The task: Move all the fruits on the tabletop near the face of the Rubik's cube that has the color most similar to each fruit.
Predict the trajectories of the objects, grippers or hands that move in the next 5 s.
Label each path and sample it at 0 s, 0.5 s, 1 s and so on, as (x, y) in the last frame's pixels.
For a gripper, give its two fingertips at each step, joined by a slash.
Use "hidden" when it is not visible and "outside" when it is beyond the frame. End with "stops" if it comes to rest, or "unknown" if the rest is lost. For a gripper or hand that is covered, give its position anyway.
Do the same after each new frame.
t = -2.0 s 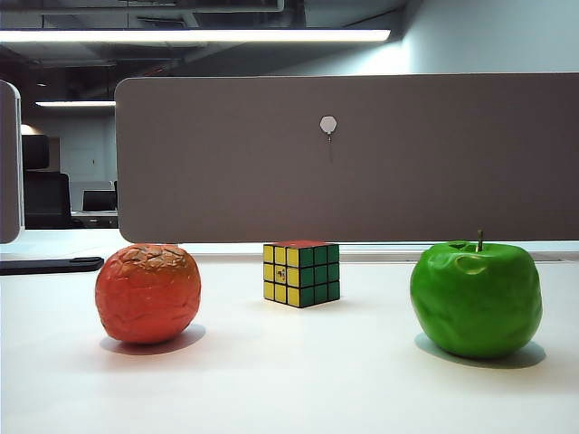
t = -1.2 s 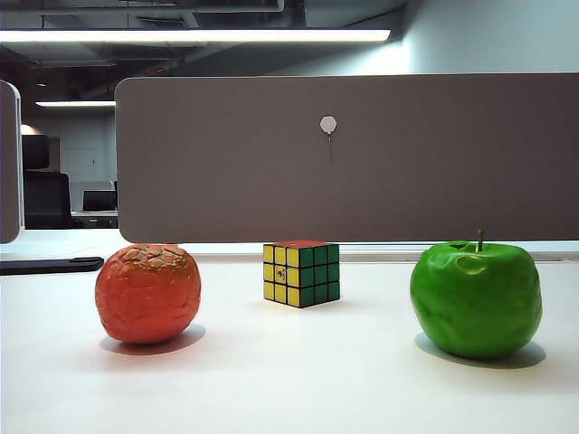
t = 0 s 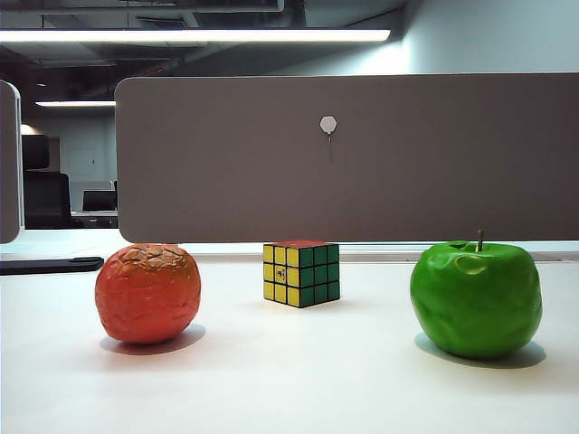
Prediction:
green apple: (476, 299) (476, 299) (476, 299) (476, 299) (476, 299) (476, 299) (476, 299) (475, 299) (465, 297) (438, 293) (423, 291)
robot's left gripper: outside outside outside outside (11, 148)/(11, 148) (36, 125)/(36, 125) (42, 89)/(42, 89) stops
robot's right gripper: outside outside outside outside (573, 160)/(573, 160) (571, 222)/(571, 222) (569, 275)/(569, 275) (526, 297)/(526, 297) (539, 343)/(539, 343) (503, 309)/(503, 309) (484, 326)/(484, 326)

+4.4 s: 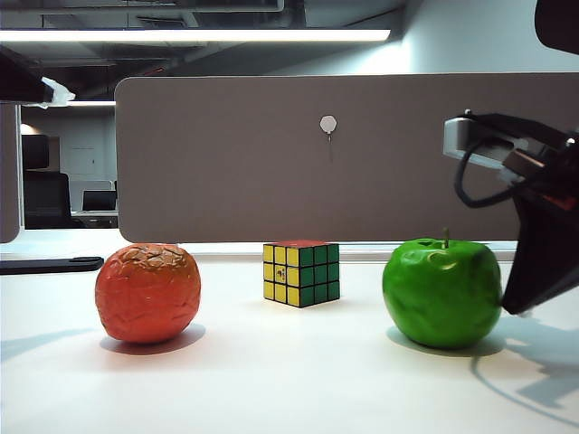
green apple: (441, 294) (426, 292) (411, 290) (396, 288) (385, 285) (358, 279) (354, 278) stops
robot's left gripper: (40, 86)/(40, 86) (40, 88)/(40, 88) (39, 92)/(39, 92) (39, 92)/(39, 92) (39, 95)/(39, 95) (38, 100)/(38, 100) (38, 101)/(38, 101) (38, 101)/(38, 101) (38, 101)/(38, 101) (36, 117)/(36, 117) (57, 180)/(61, 178)
robot's right gripper: (507, 313)/(507, 313) (489, 323)/(489, 323) (451, 302)/(451, 302) (439, 297)/(439, 297) (424, 302)/(424, 302) (394, 278)/(394, 278) (388, 275)/(388, 275) (387, 274)/(387, 274) (420, 250)/(420, 250) (426, 139)/(426, 139) (414, 124)/(414, 124)

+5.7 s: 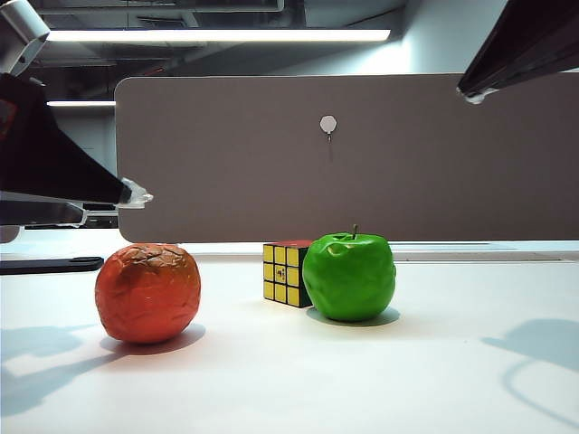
wrinkled red-orange fruit: (147, 293) (147, 293) (147, 292) (148, 290) (154, 289) (160, 289) (156, 290) (150, 290) stops
robot's left gripper: (77, 211)/(121, 194) (75, 215)/(122, 198) (70, 273)/(120, 256) (94, 239)/(143, 223) (97, 259)/(145, 243) (125, 278)/(173, 265) (143, 271)/(192, 259) (140, 281)/(190, 269) (138, 281)/(189, 270) (137, 281)/(188, 270) (151, 240)/(200, 224)

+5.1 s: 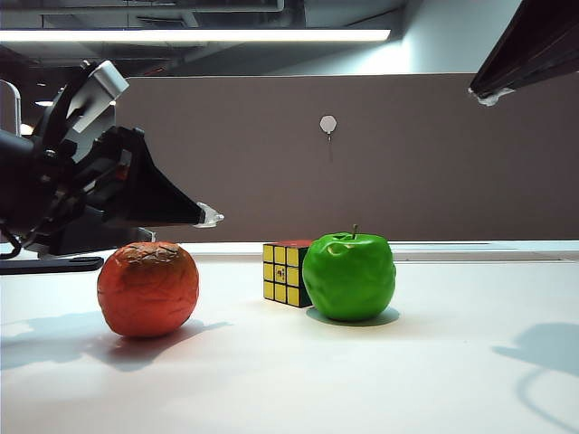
wrinkled red-orange fruit: (147, 289) (147, 289) (147, 289) (147, 289) (147, 289) (147, 287) (161, 252) (204, 164) (236, 160) (271, 172) (285, 183)
robot's left gripper: (152, 237)/(201, 219) (144, 261)/(196, 244) (137, 282)/(189, 268) (135, 284)/(188, 271) (131, 293)/(185, 280) (138, 291)/(178, 281) (148, 263)/(187, 252) (198, 156)/(232, 141) (225, 172)/(258, 157) (266, 173)/(298, 158) (275, 190)/(307, 177)

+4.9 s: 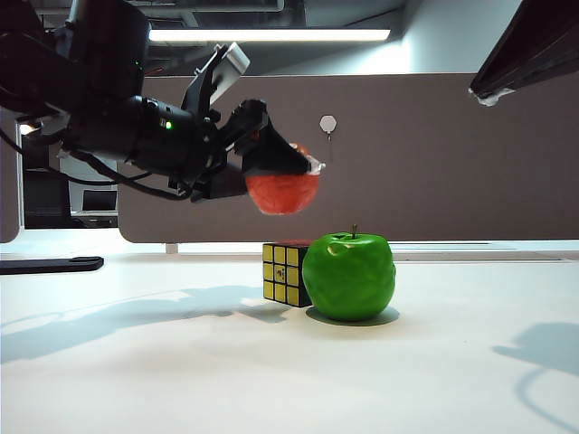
wrinkled red-orange fruit: (282, 179) (296, 196) (301, 205) (300, 206) (299, 208) (300, 208) (301, 208) (301, 208) (303, 208) (307, 209) (311, 209)
robot's left gripper: (274, 184)/(306, 170) (292, 191)/(324, 177) (293, 211)/(325, 199) (291, 211)/(323, 200) (290, 212)/(323, 200) (290, 212)/(323, 200) (293, 211)/(325, 199) (293, 211)/(325, 199) (290, 213)/(328, 198) stops

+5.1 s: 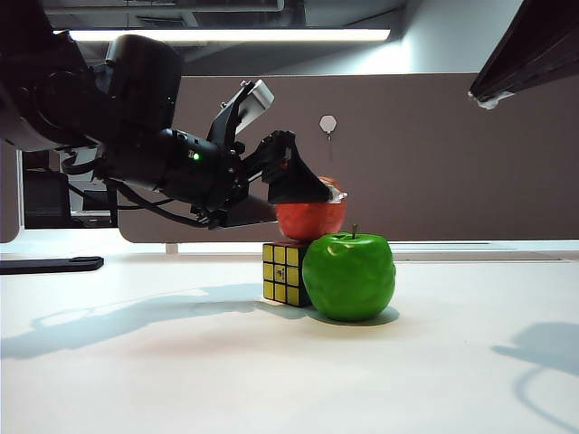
robot's left gripper: (287, 213)/(330, 197) (286, 213)/(329, 198) (286, 213)/(329, 198) (285, 214)/(329, 198) (286, 209)/(329, 193) (288, 196)/(331, 178) (290, 183)/(332, 165) (291, 159)/(333, 138) (218, 98)/(259, 71) (139, 62)/(139, 62) (68, 15)/(68, 15)
robot's right gripper: (475, 94)/(475, 94) (475, 94)/(475, 94) (475, 94)/(475, 94) (477, 102)/(477, 102) (481, 114)/(481, 114) (481, 114)/(481, 114) (480, 117)/(480, 117) (480, 118)/(480, 118) (471, 96)/(471, 96) outside outside

